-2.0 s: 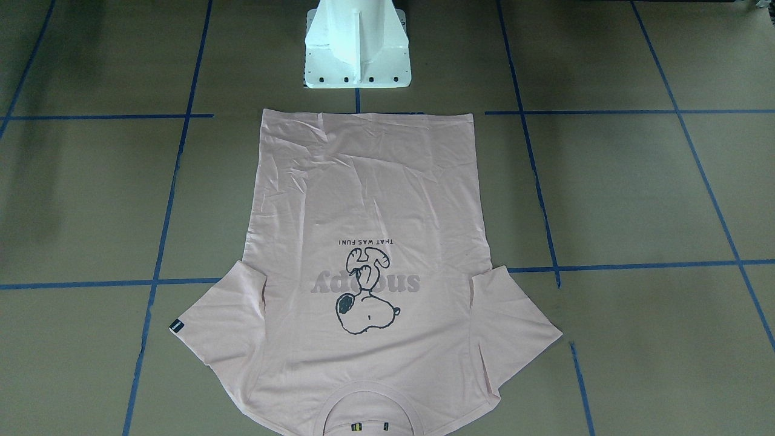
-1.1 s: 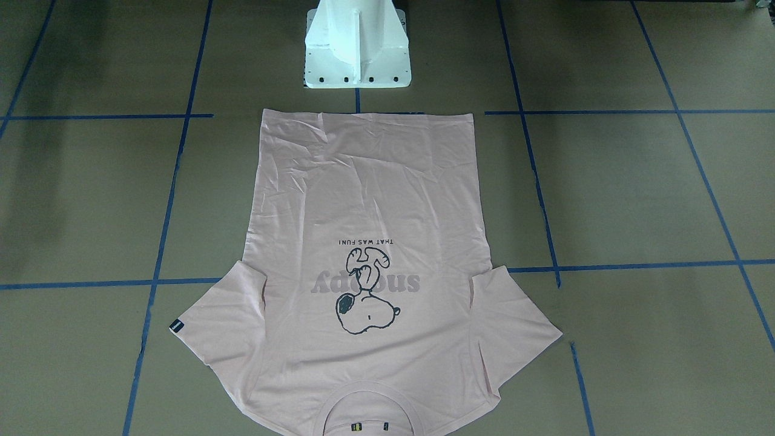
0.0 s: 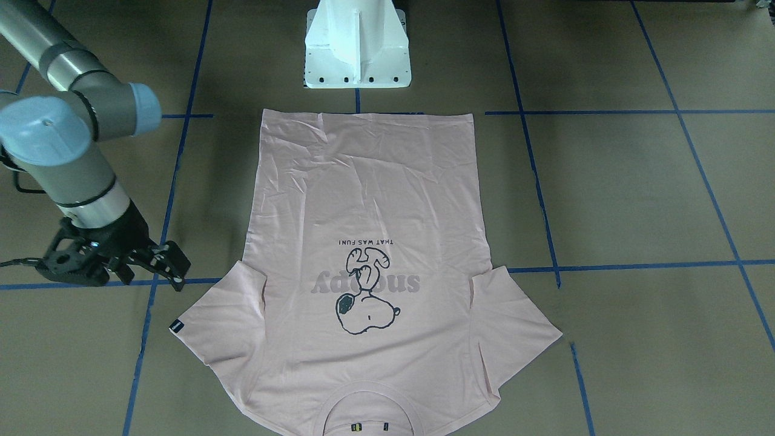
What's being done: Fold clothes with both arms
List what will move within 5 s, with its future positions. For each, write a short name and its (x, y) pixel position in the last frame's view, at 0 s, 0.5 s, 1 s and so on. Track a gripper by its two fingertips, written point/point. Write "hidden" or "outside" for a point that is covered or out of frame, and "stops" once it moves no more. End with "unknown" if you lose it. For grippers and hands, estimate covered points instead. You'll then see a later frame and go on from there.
robot's right gripper: (178, 286)/(131, 280) (193, 337)/(154, 326) (185, 342)/(154, 333) (186, 341)/(157, 333) (189, 340)/(160, 332) (191, 339)/(162, 331) (190, 338)/(165, 330) (183, 331)/(179, 329) (207, 324)/(206, 324) (262, 330)/(261, 329) (282, 344)/(277, 342)

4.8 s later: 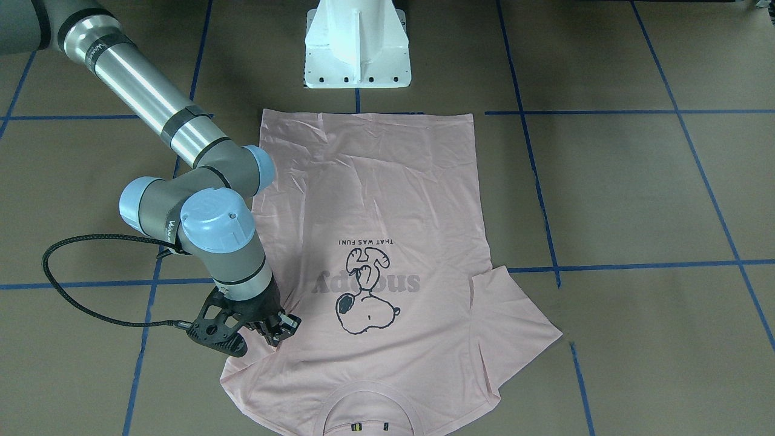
robot's left gripper: outside outside outside (723, 217)/(683, 206) (654, 293)/(610, 285) (589, 335)/(549, 328) (570, 337)/(536, 331) (552, 338)/(547, 337) (538, 342)/(537, 342) (471, 324)/(471, 324) (441, 330)/(440, 330)
robot's right gripper: (278, 342)/(276, 341) (298, 340)/(275, 334) (307, 272)/(265, 265) (292, 208)/(253, 204) (283, 186)/(245, 183) (275, 181)/(237, 179) stops

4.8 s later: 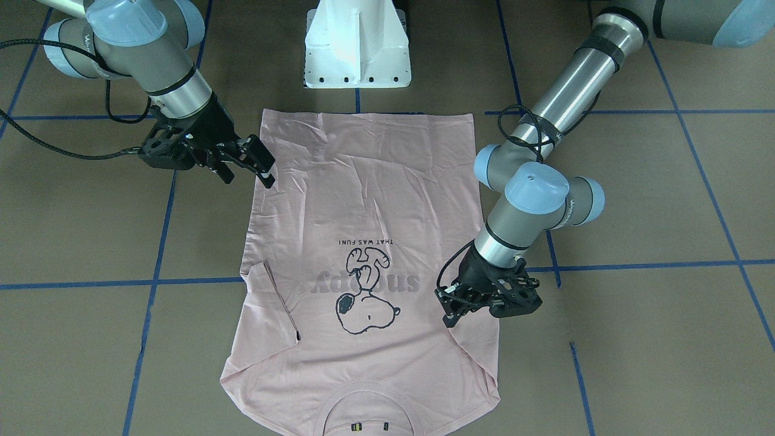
robot's left gripper: (447, 326)/(447, 326) (438, 337)/(438, 337) (446, 331)/(432, 333) (440, 277)/(414, 275) (442, 252)/(417, 250) (441, 247)/(417, 247) (441, 246)/(416, 246) (443, 246)/(417, 246) (466, 211)/(442, 212) (500, 145)/(475, 147) (492, 129)/(468, 136)
robot's right gripper: (271, 185)/(233, 181) (271, 185)/(233, 182) (274, 186)/(237, 182) (298, 156)/(266, 146) (295, 127)/(270, 115) (286, 117)/(262, 104) (280, 118)/(257, 105) (271, 116)/(266, 114) (270, 113)/(270, 113) (273, 112)/(272, 112) (275, 108)/(275, 108)

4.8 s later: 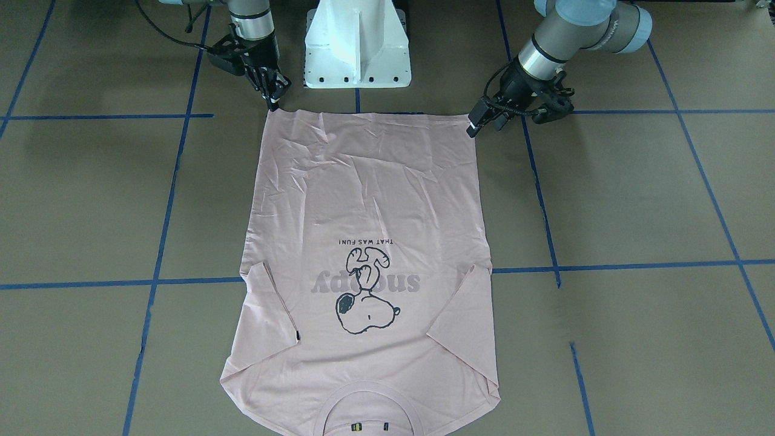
pink Snoopy T-shirt: (366, 279) (366, 279) (366, 279) (366, 279) (366, 278) (365, 269) (363, 260) (362, 250) (364, 272) (365, 297) (366, 308)
robot's left gripper: (494, 131)/(470, 137) (489, 125)/(465, 133) (484, 122)/(463, 130) (478, 118)/(460, 125) (471, 119)/(464, 121) (466, 115)/(465, 115) (450, 83)/(450, 83) (454, 81)/(454, 81) (474, 174)/(474, 174) (510, 268)/(509, 268) (518, 323)/(517, 323)
robot's right gripper: (275, 110)/(274, 110) (275, 107)/(275, 107) (276, 107)/(276, 107) (276, 107)/(276, 107) (275, 109)/(275, 108) (274, 110)/(274, 110) (262, 90)/(262, 89) (251, 89)/(251, 88) (246, 182)/(246, 182) (215, 292)/(215, 291) (223, 356)/(222, 355)

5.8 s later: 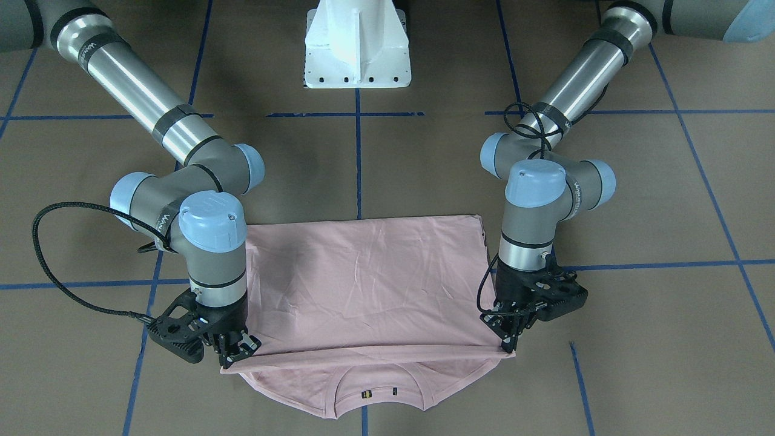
pink Snoopy T-shirt: (366, 312) (368, 313) (370, 314) (373, 315) (373, 315) (373, 315) (373, 315) (373, 315) (368, 297) (351, 241) (334, 186)
robot's left gripper: (509, 352)/(508, 352) (520, 350)/(519, 350) (522, 347)/(517, 349) (518, 331)/(507, 334) (516, 318)/(506, 321) (521, 318)/(511, 321) (547, 320)/(538, 324) (545, 317)/(536, 320) (542, 314)/(532, 318) (537, 309)/(529, 313) (529, 282)/(521, 287)
robot's right gripper: (229, 365)/(228, 365) (235, 364)/(234, 364) (247, 370)/(235, 362) (263, 335)/(225, 317) (252, 248)/(218, 235) (254, 238)/(229, 225) (264, 241)/(239, 228) (266, 246)/(244, 233) (264, 242)/(260, 239) (266, 196)/(265, 196) (298, 80)/(297, 80)

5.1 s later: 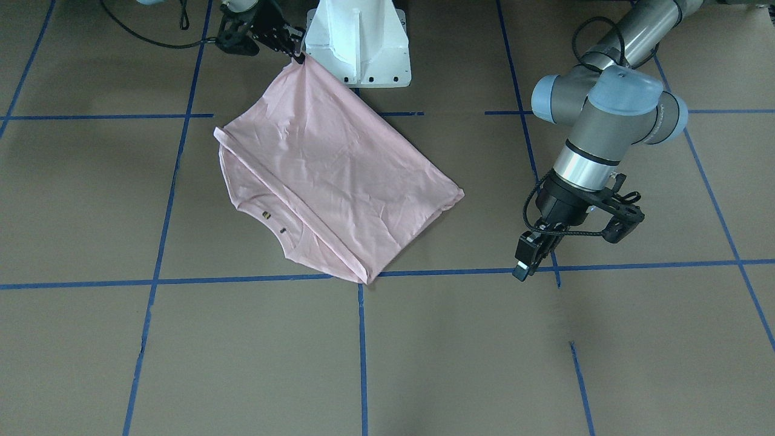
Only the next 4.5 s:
pink Snoopy T-shirt: (331, 173) (325, 161) (320, 149) (318, 145) (318, 145) (318, 145) (318, 145) (318, 145) (319, 146) (327, 151)
robot's left gripper: (525, 275)/(517, 280) (493, 231)/(482, 236) (460, 190)/(447, 196) (437, 148)/(420, 155) (440, 140)/(423, 149) (444, 146)/(429, 155) (446, 151)/(433, 158) (446, 152)/(435, 158) (443, 158)/(443, 158) (451, 170)/(451, 171)
robot's right gripper: (301, 60)/(300, 60) (276, 42)/(267, 40) (271, 65)/(241, 59) (240, 116)/(213, 109) (234, 123)/(206, 115) (239, 128)/(212, 121) (237, 131)/(210, 123) stops

